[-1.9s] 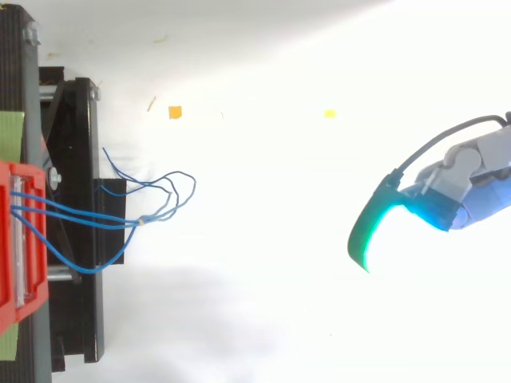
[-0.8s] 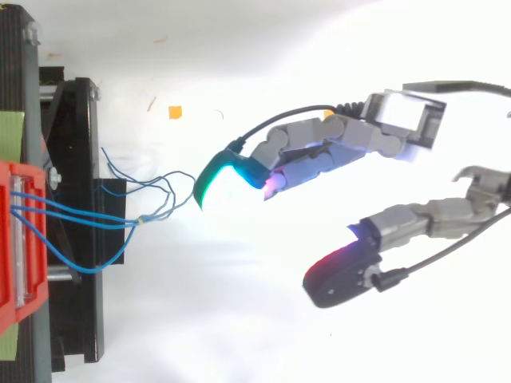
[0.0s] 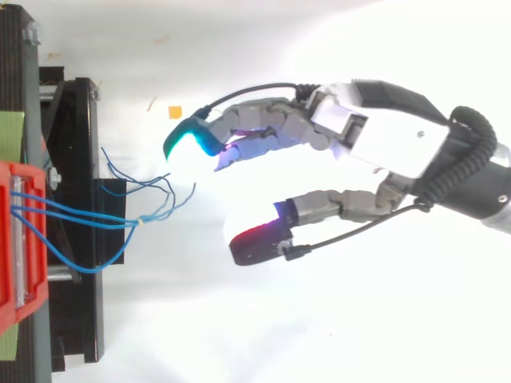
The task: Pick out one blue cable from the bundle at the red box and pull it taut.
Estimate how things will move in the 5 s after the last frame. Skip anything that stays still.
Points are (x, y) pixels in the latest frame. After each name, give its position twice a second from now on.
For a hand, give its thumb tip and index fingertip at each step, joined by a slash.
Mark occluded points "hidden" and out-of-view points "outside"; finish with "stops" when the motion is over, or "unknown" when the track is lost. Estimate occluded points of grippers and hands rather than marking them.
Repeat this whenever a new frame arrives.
blue cable with yellow marker: (134, 228) (134, 228) (134, 228) (135, 231) (138, 243) (139, 256) (143, 273) (150, 291) (153, 297) (154, 301) (154, 302)
plain blue cable: (132, 221) (132, 221) (132, 222) (132, 225) (132, 237) (132, 249) (134, 266) (139, 281) (143, 288) (145, 292) (145, 293)
plain blue cable: (128, 226) (128, 226) (128, 226) (128, 229) (130, 242) (132, 255) (135, 271) (142, 288) (146, 295) (148, 298) (148, 300)
robot hand: (226, 233)/(176, 173) (165, 232)/(128, 187) (154, 255)/(109, 209) (150, 260)/(116, 227) (146, 255)/(123, 239) (143, 271)/(122, 254) (145, 298)/(120, 279) (160, 321)/(127, 300) (168, 322)/(128, 307) (171, 320)/(129, 311) (169, 320)/(131, 316)

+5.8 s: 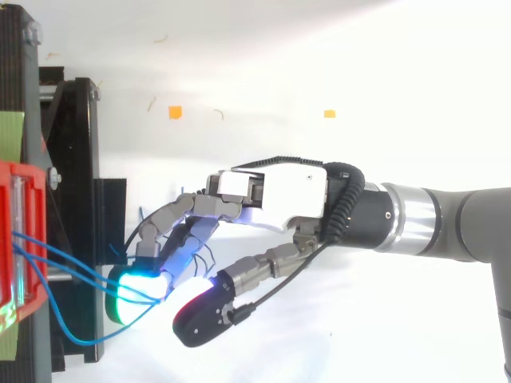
blue cable with yellow marker: (155, 304) (162, 302) (165, 300) (158, 292) (144, 278) (144, 274) (148, 272) (159, 271) (164, 271) (166, 268) (167, 260)
plain blue cable: (145, 296) (153, 293) (157, 293) (153, 290) (142, 282) (142, 278) (145, 273) (154, 267) (159, 262) (160, 253) (162, 250)
plain blue cable: (149, 303) (157, 300) (160, 299) (156, 294) (145, 285) (145, 281) (149, 276) (157, 271) (161, 269) (162, 264) (164, 261)
robot hand: (165, 318)/(134, 322) (172, 316)/(143, 323) (170, 317)/(149, 323) (158, 313)/(142, 320) (138, 304)/(123, 314) (134, 311)/(118, 311) (140, 318)/(121, 309) (157, 326)/(137, 310) (151, 305)/(139, 307) (141, 274)/(144, 295) (150, 273)/(147, 283)

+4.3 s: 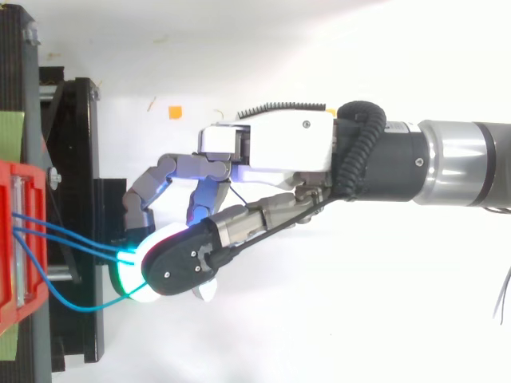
blue cable with yellow marker: (165, 271) (166, 263) (168, 259) (168, 259) (168, 259) (170, 259) (172, 259) (176, 261) (175, 263) (170, 263) (166, 264)
plain blue cable: (160, 254) (161, 252) (163, 249) (164, 248) (164, 245) (166, 266) (167, 277) (167, 295) (162, 310) (156, 312) (151, 313)
plain blue cable: (161, 265) (163, 263) (165, 260) (165, 259) (165, 256) (167, 276) (168, 287) (168, 304) (162, 319) (157, 320) (153, 321)
robot hand: (138, 274)/(144, 299) (145, 274)/(145, 288) (152, 271)/(149, 281) (154, 267)/(152, 280) (153, 265)/(154, 281) (166, 285)/(153, 279) (173, 297)/(156, 280) (183, 304)/(160, 285) (185, 302)/(160, 286) (177, 298)/(155, 285) (170, 294)/(152, 285)

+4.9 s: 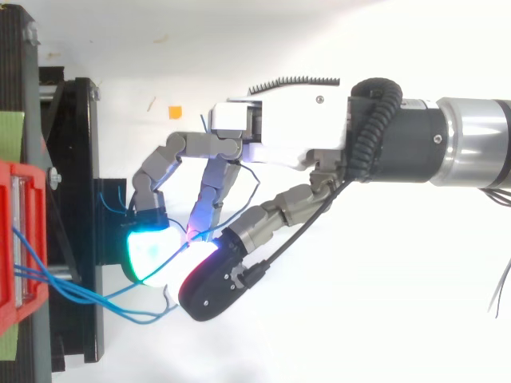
blue cable with yellow marker: (166, 263) (168, 265) (172, 268) (187, 278) (199, 287) (195, 292) stops
plain blue cable: (152, 314) (150, 312) (150, 311) (155, 312) (158, 314) (156, 321) stops
plain blue cable: (153, 321) (153, 320) (154, 319) (160, 321) (165, 323) (163, 329) stops
robot hand: (171, 295)/(152, 285) (165, 291)/(154, 287) (165, 288)/(162, 288) (194, 292)/(192, 285) (216, 296)/(215, 284) (211, 298)/(211, 288) stops

